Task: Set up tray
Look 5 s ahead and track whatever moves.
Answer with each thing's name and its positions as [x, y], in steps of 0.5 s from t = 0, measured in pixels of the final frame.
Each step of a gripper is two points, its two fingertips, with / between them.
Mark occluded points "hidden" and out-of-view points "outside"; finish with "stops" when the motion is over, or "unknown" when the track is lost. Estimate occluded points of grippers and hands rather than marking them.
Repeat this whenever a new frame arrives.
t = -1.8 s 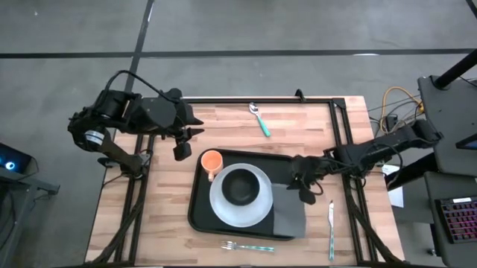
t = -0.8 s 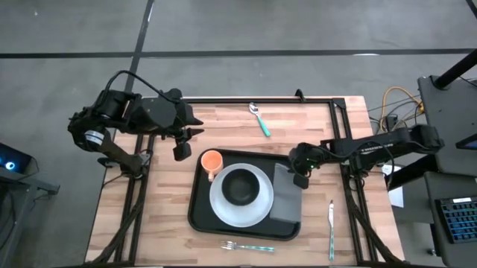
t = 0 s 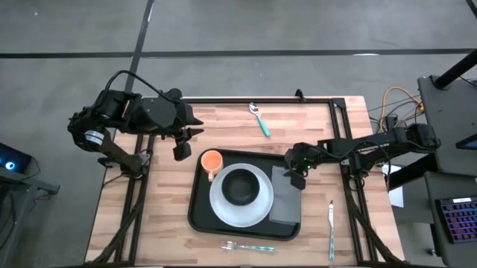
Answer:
robot's left gripper: [202, 123]/[203, 128] [201, 122]/[202, 128] [198, 119]/[199, 124] [172, 116]/[173, 120] [170, 144]/[170, 148] [165, 154]/[164, 158] stops
robot's right gripper: [283, 175]/[284, 170] [272, 174]/[274, 167] [263, 222]/[265, 210] [250, 251]/[250, 237] [246, 249]/[247, 236] [243, 258]/[244, 245] [235, 257]/[237, 244] [241, 252]/[243, 240] [248, 250]/[249, 241] [249, 250]/[249, 248] [249, 249]/[249, 248]

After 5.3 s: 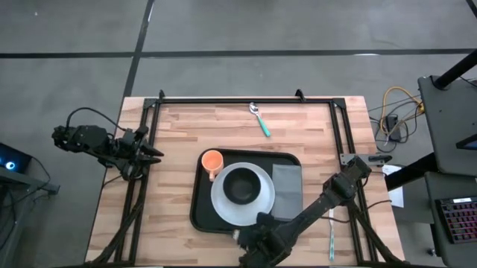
teal-handled fork: [258, 243] [259, 213] [262, 208] [286, 179] [288, 172] [281, 180] [279, 186] stops
robot's right gripper: [251, 241]/[251, 240] [254, 204]/[254, 204] [255, 200]/[255, 200] [287, 176]/[287, 176] [287, 169]/[287, 169] [281, 182]/[281, 182] [278, 187]/[278, 187] [277, 190]/[281, 190] [276, 195]/[282, 194] [292, 215]/[298, 215] [298, 226]/[302, 224]

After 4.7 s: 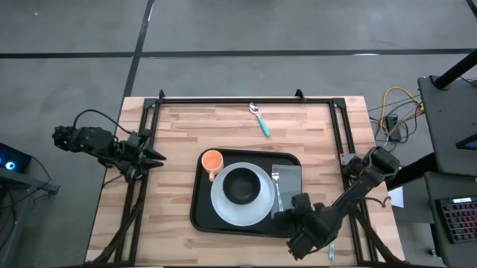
teal-handled knife: [331, 231] [331, 231] [331, 231] [331, 231] [331, 231] [331, 230] [330, 229] [329, 229] [329, 229] [328, 225] [327, 221]
robot's right gripper: [287, 211]/[293, 210] [314, 232]/[318, 232] [310, 237]/[314, 236] [334, 235]/[340, 235] [330, 237]/[335, 237] [328, 240]/[333, 240] [329, 237]/[334, 237] [330, 236]/[334, 236] [331, 238]/[335, 238] [331, 236]/[332, 236] [329, 229]/[329, 229]

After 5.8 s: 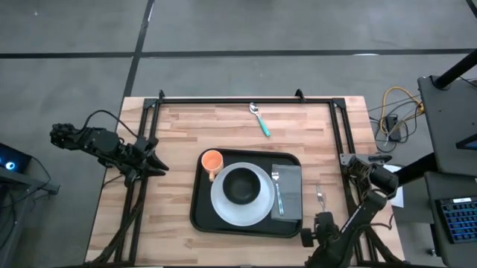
teal-handled knife: [326, 214] [326, 212] [325, 212] [325, 212] [324, 211] [306, 199] [285, 185] stops
robot's right gripper: [327, 229]/[327, 229] [328, 225]/[334, 225] [327, 216]/[332, 216] [325, 216]/[326, 216] [325, 218]/[326, 218] [308, 207]/[308, 207] [286, 191]/[286, 191] [285, 190]/[285, 190] [284, 192]/[285, 192] stops

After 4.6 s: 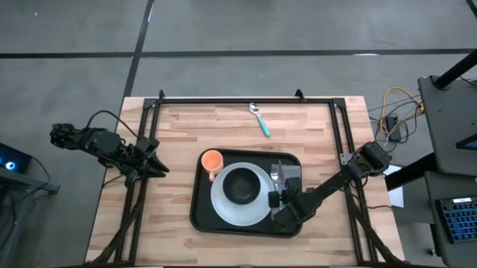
robot's right gripper: [285, 192]/[286, 192] [287, 194]/[287, 194] [284, 194]/[289, 194] [285, 164]/[290, 161] [268, 122]/[272, 120] [262, 119]/[265, 117] [254, 115]/[259, 111] [254, 115]/[260, 111] [255, 119]/[261, 116] stops

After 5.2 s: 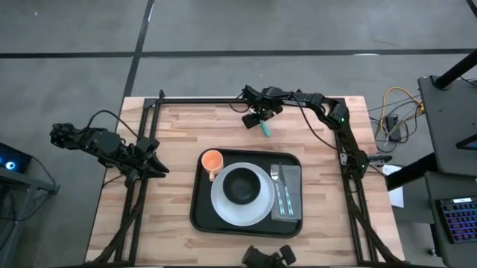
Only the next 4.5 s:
teal-handled spoon: [259, 120] [259, 120] [272, 119] [280, 155] [284, 185] [286, 190] [288, 191] stops
robot's right gripper: [256, 121]/[261, 118] [258, 123]/[261, 122] [271, 118]/[272, 117] [279, 156]/[280, 156] [286, 184]/[288, 184] [288, 192]/[290, 191] [292, 192]/[293, 192] [289, 194]/[291, 194] [287, 195]/[292, 195] [290, 188]/[297, 188]

